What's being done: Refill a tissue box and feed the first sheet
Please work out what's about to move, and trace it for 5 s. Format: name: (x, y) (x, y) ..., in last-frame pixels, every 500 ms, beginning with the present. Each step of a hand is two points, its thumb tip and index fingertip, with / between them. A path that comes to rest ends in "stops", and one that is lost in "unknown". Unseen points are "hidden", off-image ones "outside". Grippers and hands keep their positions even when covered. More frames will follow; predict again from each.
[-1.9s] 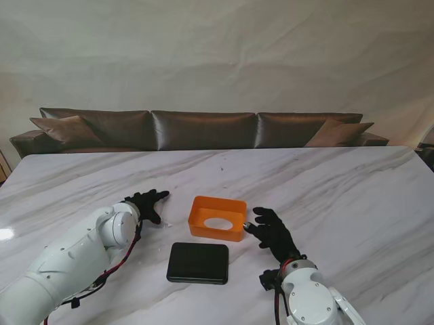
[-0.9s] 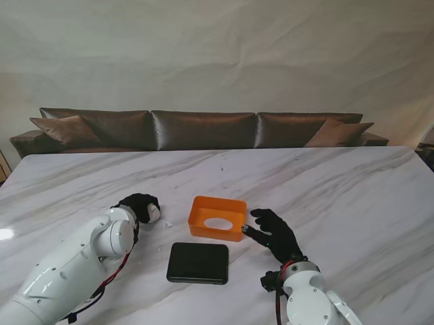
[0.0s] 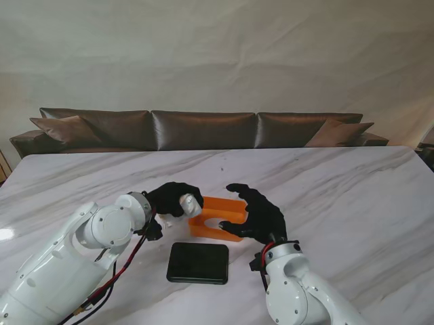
white tissue pack: (181, 210) (197, 216) (203, 219) (207, 219) (210, 218) (210, 219) (217, 215) (220, 207) (220, 208) (221, 212) (220, 214)
left robot hand: (180, 215)/(201, 206) (197, 220)/(216, 213) (205, 222)/(223, 213) (210, 220)/(224, 209) (215, 217)/(224, 204) (219, 209)/(222, 201) (209, 198)/(209, 194) (194, 196)/(191, 190) (184, 200)/(180, 193) stops
right robot hand: (220, 225)/(227, 187) (210, 229)/(215, 194) (217, 225)/(216, 196) (219, 221)/(217, 198) (220, 217)/(218, 200) (221, 217)/(225, 202) (226, 210)/(235, 199) (226, 198)/(237, 195) (225, 198)/(236, 196) (221, 202)/(233, 199) (220, 203)/(232, 197)

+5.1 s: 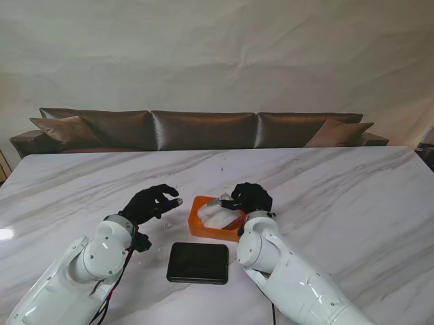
left robot hand: (181, 201)/(178, 194) (182, 200)/(179, 194) (180, 200)/(177, 195) (180, 201)/(176, 196) (181, 202)/(177, 197) (181, 202)/(177, 198) (180, 204)/(177, 199) (181, 207)/(179, 201) (181, 211)/(179, 204) (177, 211)/(175, 204) (174, 211)/(172, 205)
right robot hand: (220, 203)/(232, 197) (218, 209)/(233, 205) (222, 209)/(235, 203) (226, 214)/(238, 209) (230, 222)/(241, 221) (234, 230)/(245, 234) (234, 232)/(243, 239) (233, 233)/(241, 243) stops

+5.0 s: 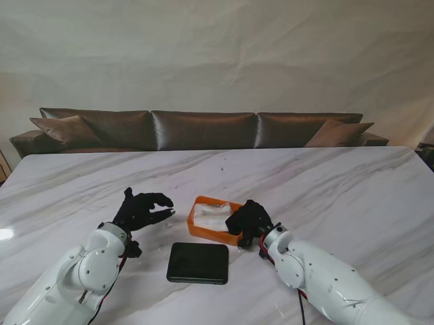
white tissue pack: (214, 217) (214, 217) (222, 204) (225, 187) (218, 180) (218, 181) (221, 181) stops
orange tissue box: (217, 221) (217, 221) (223, 209) (223, 194) (216, 188) (216, 188) (219, 189) stops
left robot hand: (174, 211)/(172, 205) (172, 212)/(170, 206) (178, 211)/(176, 204) (196, 211)/(197, 204) (205, 211)/(205, 206) (210, 220)/(214, 209) (211, 223)/(218, 213) (213, 226)/(221, 210) (214, 230)/(223, 207) (210, 227)/(218, 203) (209, 222)/(215, 207)
right robot hand: (232, 232)/(239, 246) (231, 229)/(239, 245) (235, 211)/(244, 239) (237, 196)/(244, 228) (231, 189)/(237, 223) (230, 190)/(235, 224) (233, 192)/(238, 225) stops

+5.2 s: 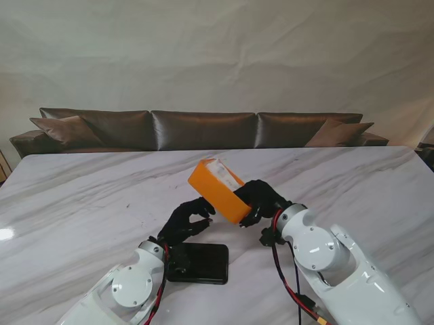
white tissue pack: (222, 183) (222, 184) (223, 185) (223, 186) (221, 188) (221, 189) (221, 189) (221, 188) (219, 190) stops
orange tissue box: (220, 191) (221, 191) (221, 192) (222, 192) (220, 194) (220, 195) (220, 196) (220, 196) (218, 199) stops
left robot hand: (211, 221)/(214, 211) (209, 223)/(215, 210) (207, 226)/(216, 210) (205, 228)/(216, 209) (215, 226)/(220, 218) (217, 229)/(221, 221) (211, 229)/(215, 219) (210, 229)/(214, 215) (219, 225)/(219, 219) stops
right robot hand: (235, 192)/(241, 225) (235, 193)/(241, 226) (236, 193)/(241, 226) (236, 193)/(241, 226) (234, 195)/(241, 228) (234, 195)/(241, 228) (234, 196)/(241, 229) (233, 196)/(240, 229) (231, 199)/(239, 231) stops

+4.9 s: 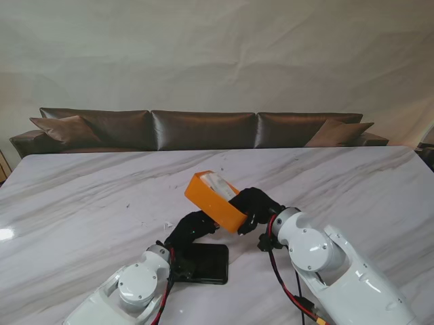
white tissue pack: (218, 192) (217, 193) (215, 194) (215, 195) (216, 195) (219, 193) (222, 189) (225, 189) (226, 193) (225, 198) (225, 202)
orange tissue box: (217, 201) (216, 202) (215, 203) (215, 204) (216, 203) (219, 200) (221, 195) (225, 197) (226, 200) (227, 204) (227, 207)
left robot hand: (218, 226)/(217, 221) (215, 223)/(216, 219) (216, 224)/(216, 220) (214, 226)/(215, 223) (212, 226)/(212, 223) (211, 230)/(210, 226) (210, 233)/(209, 227) (201, 229)/(201, 217) (195, 223)/(193, 208) (189, 217)/(185, 199) (184, 211)/(179, 192)
right robot hand: (229, 201)/(239, 234) (229, 202)/(238, 234) (228, 203)/(237, 234) (227, 204)/(237, 235) (229, 203)/(239, 235) (231, 200)/(241, 232) (234, 197)/(242, 228) (237, 199)/(246, 228) (237, 202)/(248, 229) (236, 207)/(249, 229) (235, 211)/(250, 229)

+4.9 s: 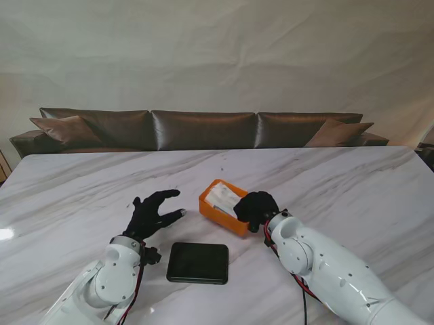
white tissue pack: (225, 202) (222, 201) (222, 203) (222, 204) (222, 204) (223, 204) (216, 204) (210, 205) (207, 206) stops
orange tissue box: (227, 207) (225, 207) (226, 209) (227, 210) (227, 210) (227, 210) (220, 209) (214, 210) (211, 211) stops
left robot hand: (184, 211)/(179, 192) (184, 211)/(179, 192) (189, 201)/(185, 186) (198, 190)/(192, 183) (206, 186)/(198, 182) (212, 188)/(199, 182) (202, 196)/(190, 191) (196, 201)/(184, 197) (190, 206)/(177, 202) (180, 210)/(167, 208) (171, 214)/(157, 215)
right robot hand: (235, 210)/(250, 230) (234, 215)/(246, 228) (236, 220)/(248, 232) (245, 214)/(252, 204) (244, 214)/(255, 208) (238, 216)/(253, 215) (234, 208)/(248, 207) (230, 205)/(244, 203) (227, 207)/(243, 204) (228, 210)/(244, 209) (228, 214)/(245, 213)

